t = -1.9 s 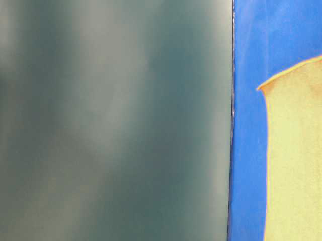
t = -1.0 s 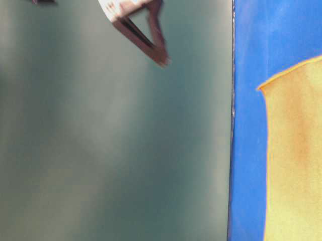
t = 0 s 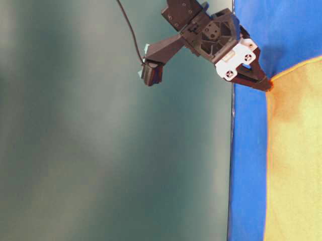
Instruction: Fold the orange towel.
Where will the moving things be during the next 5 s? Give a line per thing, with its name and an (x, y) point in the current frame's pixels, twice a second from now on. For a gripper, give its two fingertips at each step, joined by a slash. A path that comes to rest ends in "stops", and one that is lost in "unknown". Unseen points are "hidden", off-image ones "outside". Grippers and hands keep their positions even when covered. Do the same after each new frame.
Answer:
orange towel: (296, 157) (296, 157) (290, 157) (287, 157) (305, 153) (312, 136) (317, 126) (317, 126) (317, 126) (319, 137) (319, 145)
right gripper: (268, 91)/(272, 87) (266, 88)/(268, 85) (250, 92)/(252, 88) (246, 92)/(249, 88) (279, 81)/(283, 77) (306, 59)/(307, 51) (321, 45)/(321, 36) (286, 56)/(291, 49) (274, 70)/(280, 64) (314, 71)/(315, 65) (321, 70)/(321, 65)

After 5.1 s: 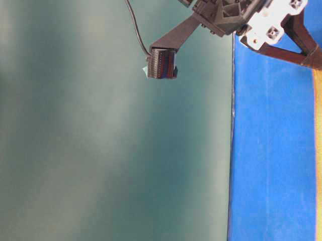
orange towel: (319, 146) (311, 144) (271, 146) (265, 141) (246, 159) (234, 138) (250, 85) (267, 29) (286, 62) (286, 83) (289, 90)
right gripper: (321, 70)/(321, 65) (302, 73)/(305, 68) (232, 67)/(236, 62) (204, 68)/(208, 64) (181, 79)/(185, 75) (169, 104)/(172, 101) (169, 88)/(172, 85) (179, 75)/(182, 71) (209, 103)/(212, 100) (214, 116)/(218, 113) (215, 115)/(219, 111)
left gripper: outside outside outside outside (187, 239)/(190, 240) (180, 164)/(187, 169) (184, 75)/(191, 80) (225, 5)/(232, 6) (297, 39)/(304, 46) (318, 101)/(321, 107) (299, 109)/(321, 112)

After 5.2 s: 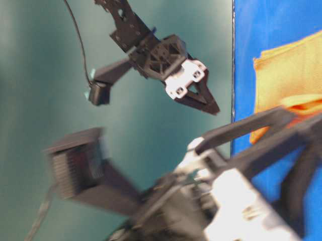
orange towel: (291, 93) (291, 97) (291, 100) (291, 100) (291, 100) (291, 100) (291, 99) (290, 99) (283, 97) (278, 95) (289, 90)
right gripper: (215, 115)/(219, 111) (185, 58)/(190, 53) (166, 16)/(171, 12) (186, 36)/(191, 32) (207, 56)/(211, 53) (225, 64)/(229, 61) (242, 64)/(245, 60) (258, 64)/(262, 60) (249, 64)/(252, 60) (242, 58)/(246, 54) (269, 45)/(273, 40)
left gripper: (292, 111)/(321, 114) (219, 172)/(235, 175) (164, 214)/(170, 218) (184, 185)/(189, 189) (203, 156)/(208, 160) (220, 143)/(224, 147) (234, 141)/(239, 144) (249, 139)/(253, 142) (242, 137)/(246, 140) (236, 141)/(241, 144) (273, 148)/(278, 152)

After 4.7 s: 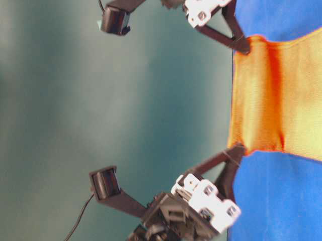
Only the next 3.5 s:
orange towel: (278, 94) (298, 87) (305, 87) stops
right gripper: (246, 54)/(250, 50) (286, 38)/(290, 33) (310, 32)/(313, 24) (279, 24)/(283, 16) (183, 7)/(189, 4) outside outside outside
left gripper: (239, 144)/(245, 148) (298, 152)/(302, 156) (316, 153)/(321, 162) (274, 172)/(281, 184) (175, 222)/(182, 229) outside outside outside

